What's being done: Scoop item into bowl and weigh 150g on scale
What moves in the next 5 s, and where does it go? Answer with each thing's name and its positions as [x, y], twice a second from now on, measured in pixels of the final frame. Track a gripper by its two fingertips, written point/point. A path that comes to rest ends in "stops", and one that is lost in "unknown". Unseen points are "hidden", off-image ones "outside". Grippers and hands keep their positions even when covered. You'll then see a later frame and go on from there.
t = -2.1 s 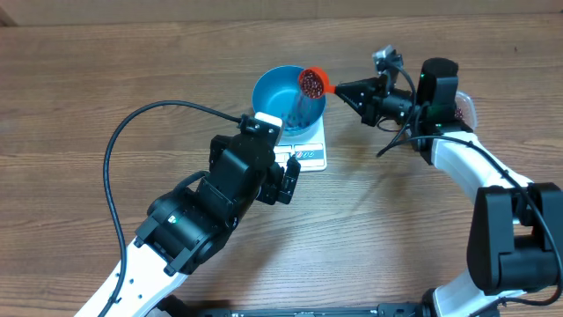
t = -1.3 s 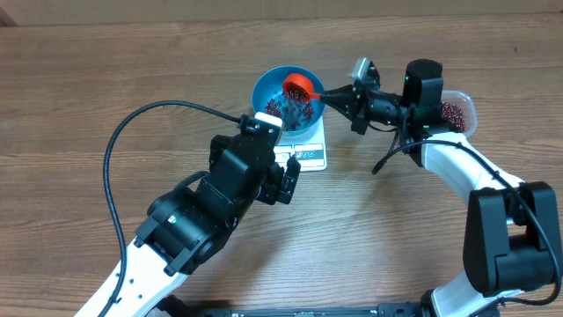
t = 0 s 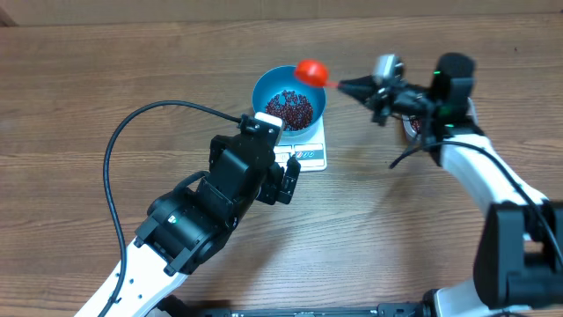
orange measuring scoop: [315, 75] [381, 60] [423, 59] [429, 80] [459, 90] hidden hidden hidden hidden hidden [437, 121]
robot's right gripper: [343, 83]/[343, 83] [408, 73]/[408, 73] [448, 72]/[448, 72] [449, 94]/[449, 94] [475, 96]/[475, 96] [459, 105]/[459, 105] [452, 116]/[452, 116] [447, 122]/[447, 122] [435, 123]/[435, 123] stops

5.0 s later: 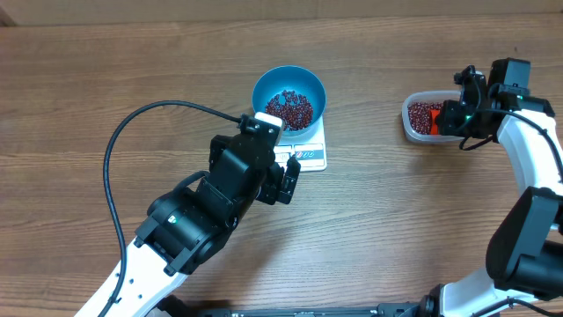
robot's right gripper: [437, 121]/[437, 121] [431, 119]/[431, 119] [437, 119]/[437, 119] [445, 122]/[445, 122] [441, 125]/[441, 125] [448, 126]/[448, 126] [447, 125]/[447, 125] [444, 123]/[444, 123] [443, 121]/[443, 121] [456, 126]/[456, 126] [454, 118]/[454, 118]

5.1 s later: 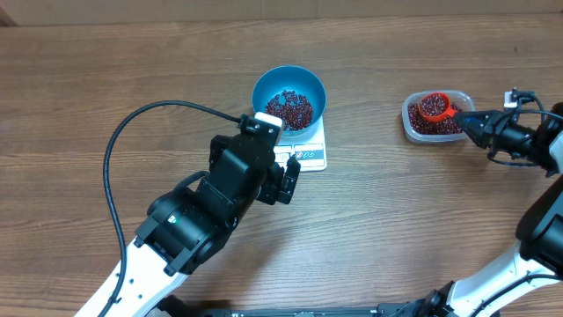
orange measuring scoop: [437, 108] [439, 96] [391, 94] [358, 85] [325, 76] [311, 71] stops
robot's right gripper: [454, 116]/[454, 116] [456, 109]/[456, 109] [410, 104]/[410, 104] [351, 96]/[351, 96] [332, 81]/[332, 81] stops

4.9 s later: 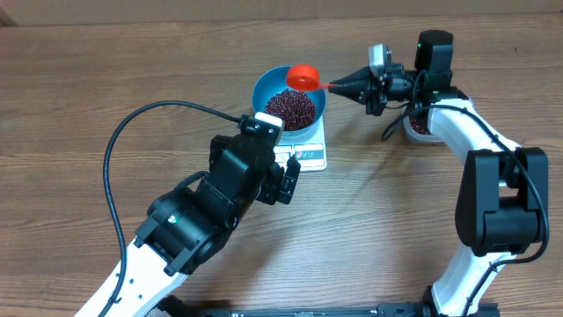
orange measuring scoop: [307, 79] [326, 45] [340, 29] [348, 19] [360, 26] [374, 52] [404, 66] [441, 90] [460, 115] [460, 114] [456, 116]
robot's right gripper: [331, 86]/[331, 86] [354, 53]/[354, 53] [363, 40]/[363, 40] [368, 34]/[368, 34] [375, 38]/[375, 38] [382, 61]/[382, 61] [409, 68]/[409, 68] [452, 94]/[452, 94] [463, 108]/[463, 108] [460, 108]/[460, 108] [455, 110]/[455, 110]

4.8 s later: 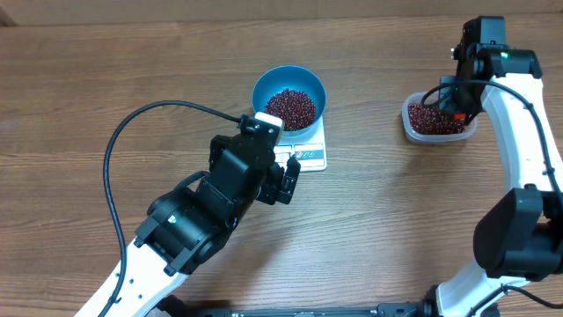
orange measuring scoop: [458, 113] [452, 121] [441, 123] [433, 124] [429, 121] [430, 120] [431, 120] [429, 119] [427, 118] [431, 115] [438, 111]
robot's right gripper: [458, 105]/[458, 105] [452, 115]/[452, 115] [438, 124]/[438, 124] [426, 123]/[426, 123] [426, 123]/[426, 123] [435, 125]/[435, 125] [430, 123]/[430, 123] [429, 122]/[429, 122] [434, 120]/[434, 120] [445, 118]/[445, 118] [450, 116]/[450, 116]

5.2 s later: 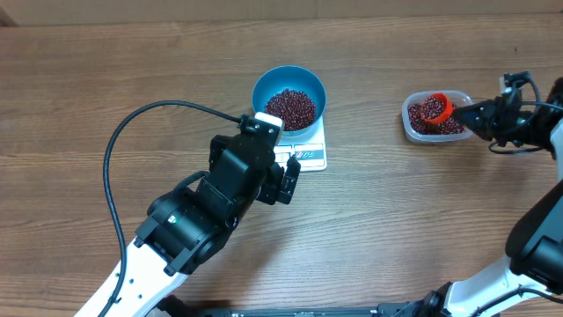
orange measuring scoop: [439, 108] [425, 96] [358, 85] [312, 92] [311, 91] [309, 90] [307, 88] [306, 84] [304, 81] [318, 76] [358, 60]
robot's right gripper: [454, 114]/[454, 114] [439, 104]/[439, 104] [375, 90]/[375, 90] [329, 95]/[329, 95] [325, 97]/[325, 97] [324, 94]/[324, 94] [324, 92]/[324, 92] [324, 89]/[324, 89] [323, 88]/[323, 88] [339, 82]/[339, 82] [376, 66]/[376, 66]

